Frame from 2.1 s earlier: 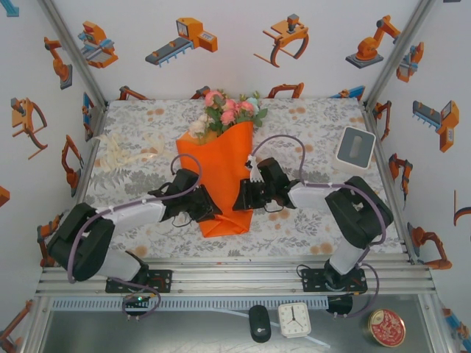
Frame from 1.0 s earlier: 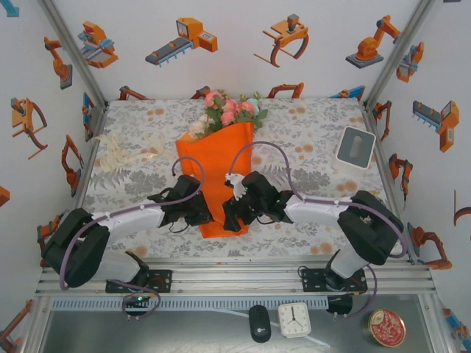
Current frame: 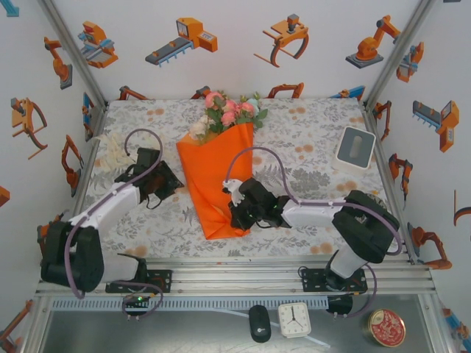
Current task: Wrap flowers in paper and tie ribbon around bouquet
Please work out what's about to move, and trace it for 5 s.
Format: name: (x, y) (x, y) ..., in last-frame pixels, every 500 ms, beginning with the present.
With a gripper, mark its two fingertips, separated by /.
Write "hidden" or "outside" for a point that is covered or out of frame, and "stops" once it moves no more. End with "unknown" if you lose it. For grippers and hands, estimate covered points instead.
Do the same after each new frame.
robot's left gripper: (175, 191)/(181, 186) (192, 194)/(195, 191) (192, 195)/(195, 192) (189, 189)/(193, 186) (214, 221)/(217, 219) (210, 231)/(213, 230) (211, 232)/(214, 230) (212, 232)/(215, 230) (209, 230)/(217, 226) (189, 198)/(203, 191) (177, 196)/(191, 189)
robot's right gripper: (233, 226)/(233, 226) (229, 225)/(229, 225) (224, 235)/(224, 235) (220, 240)/(225, 234) (220, 239)/(225, 232) (232, 214)/(239, 213) (241, 181)/(247, 182) (246, 152)/(252, 154) (251, 138)/(257, 141) (252, 172)/(260, 172) (234, 227)/(247, 224)

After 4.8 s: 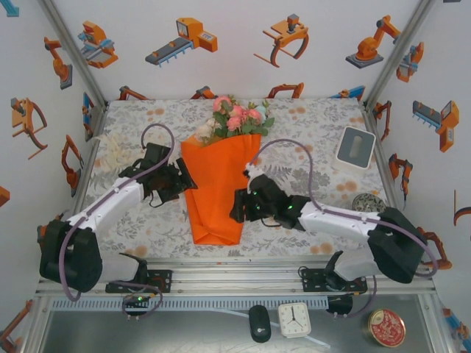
cream ribbon: (127, 153) (127, 153) (127, 153) (127, 153) (127, 153) (130, 153) (146, 151) (187, 170) (192, 178) (190, 177) (204, 175)
robot's left gripper: (180, 195)/(194, 188) (185, 199)/(197, 193) (202, 208)/(211, 203) (174, 187)/(187, 179) (151, 143)/(155, 143) (152, 159)/(155, 160) (160, 133)/(160, 133) (173, 143)/(173, 143) (174, 144)/(174, 144) (174, 145)/(174, 145) (189, 158)/(196, 166)
robot's right gripper: (234, 215)/(243, 213) (238, 219)/(253, 218) (246, 210)/(261, 210) (252, 199)/(268, 199) (266, 171)/(281, 174) (265, 174)/(280, 176) (257, 164)/(273, 159) (211, 168)/(220, 153) (209, 193)/(216, 177) (199, 198)/(199, 198) (248, 169)/(248, 169)

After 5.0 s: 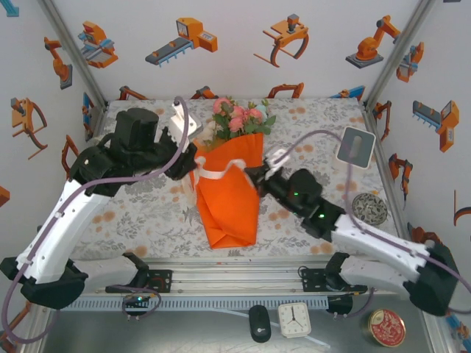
flower bouquet in orange paper: (229, 168) (229, 168) (229, 168) (229, 168) (229, 168) (229, 168) (229, 168) (229, 168) (229, 168) (229, 168) (231, 157)
cream ribbon: (204, 175) (226, 196) (227, 199) (229, 199) (228, 196) (235, 209) (242, 222) (243, 225) (243, 225) (243, 225) (247, 218)
robot's left gripper: (189, 158)/(195, 165) (127, 147)/(138, 139) (122, 168)/(129, 158) (126, 163)/(127, 163) (98, 173)/(98, 173) (110, 203)/(110, 203) (119, 188)/(124, 175) (179, 170)/(196, 161) (187, 188)/(203, 181) (199, 189)/(207, 183) (209, 174)/(209, 174)
robot's right gripper: (246, 170)/(246, 170) (341, 168)/(341, 168) (333, 167)/(333, 167) (338, 163)/(338, 163) (409, 180)/(409, 180) (449, 196)/(449, 196) (381, 149)/(393, 162) (274, 166)/(291, 173) (255, 188)/(269, 193) (248, 188)/(257, 192) (250, 182)/(250, 183)

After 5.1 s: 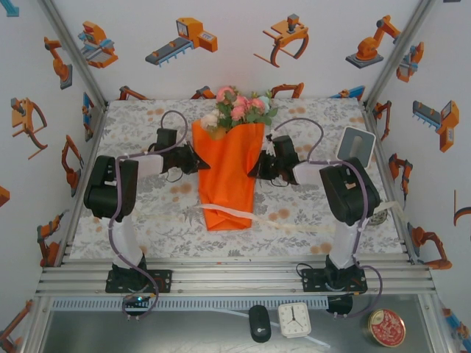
flower bouquet in orange paper: (231, 154) (230, 143) (227, 141) (229, 150) (230, 157) stops
cream ribbon: (248, 216) (248, 199) (237, 179) (233, 187) (235, 200) (235, 203) (235, 203) (235, 201) (236, 202) (236, 204) (230, 206)
robot's left gripper: (210, 168)/(210, 168) (210, 150)/(210, 150) (210, 129)/(210, 129) (206, 150)/(206, 150) (200, 161)/(206, 159) (153, 176)/(164, 169) (159, 195)/(173, 184) (140, 197)/(156, 187) (154, 207)/(163, 196) (145, 205)/(145, 205) (120, 206)/(120, 206)
robot's right gripper: (249, 176)/(249, 176) (250, 158)/(250, 158) (247, 138)/(247, 138) (249, 159)/(249, 159) (253, 176)/(262, 174) (275, 185)/(289, 186) (278, 200)/(292, 204) (300, 205)/(300, 205) (307, 207)/(307, 207) (325, 203)/(325, 203) (298, 202)/(306, 207)

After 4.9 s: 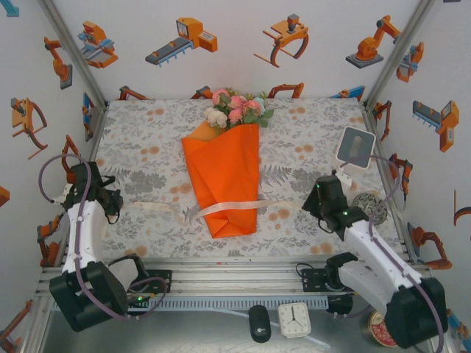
cream ribbon: (231, 205) (228, 207) (228, 214) (228, 221) (228, 221) (228, 221) (225, 224) (227, 229) (235, 240) stops
robot's left gripper: (119, 206)/(119, 206) (113, 193)/(113, 193) (110, 196)/(110, 196) (105, 215)/(105, 215) (117, 213)/(117, 213) (116, 210)/(116, 210) (107, 214)/(107, 214) (123, 225)/(123, 225) (126, 228)/(128, 214) (166, 184)/(182, 170) (193, 190)/(210, 178)
robot's right gripper: (307, 206)/(316, 210) (277, 197)/(287, 206) (289, 211)/(289, 211) (324, 236)/(324, 236) (291, 228)/(301, 239) (276, 231)/(281, 240) (300, 236)/(300, 236) (317, 237)/(317, 237) (321, 228)/(323, 229) (273, 193)/(292, 203) (252, 185)/(266, 191)

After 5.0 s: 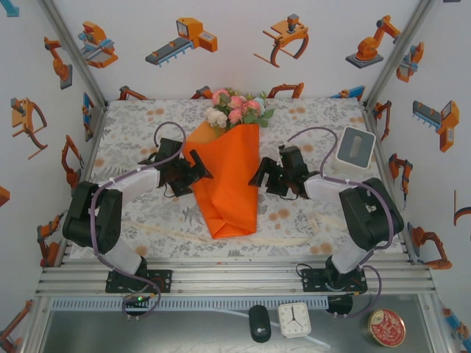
flower bouquet in orange paper: (227, 160) (227, 160) (229, 160) (230, 158) (231, 166) (230, 170) stops
cream ribbon: (239, 240) (239, 240) (239, 240) (239, 240) (239, 240) (239, 240) (239, 240) (239, 240) (239, 240) (237, 203) (237, 197)
robot's left gripper: (193, 190)/(210, 178) (201, 191)/(213, 180) (210, 187)/(210, 187) (211, 182)/(211, 182) (209, 191)/(209, 191) (205, 202)/(210, 197) (173, 196)/(184, 184) (142, 235)/(154, 218) (148, 227)/(148, 227) (155, 181)/(155, 181) (159, 177)/(165, 170)
robot's right gripper: (252, 185)/(266, 191) (248, 183)/(257, 187) (253, 190)/(253, 190) (253, 186)/(253, 186) (255, 199)/(255, 199) (255, 200)/(259, 202) (281, 193)/(291, 201) (310, 222)/(322, 231) (308, 214)/(308, 214) (305, 172)/(305, 172) (300, 163)/(305, 167)

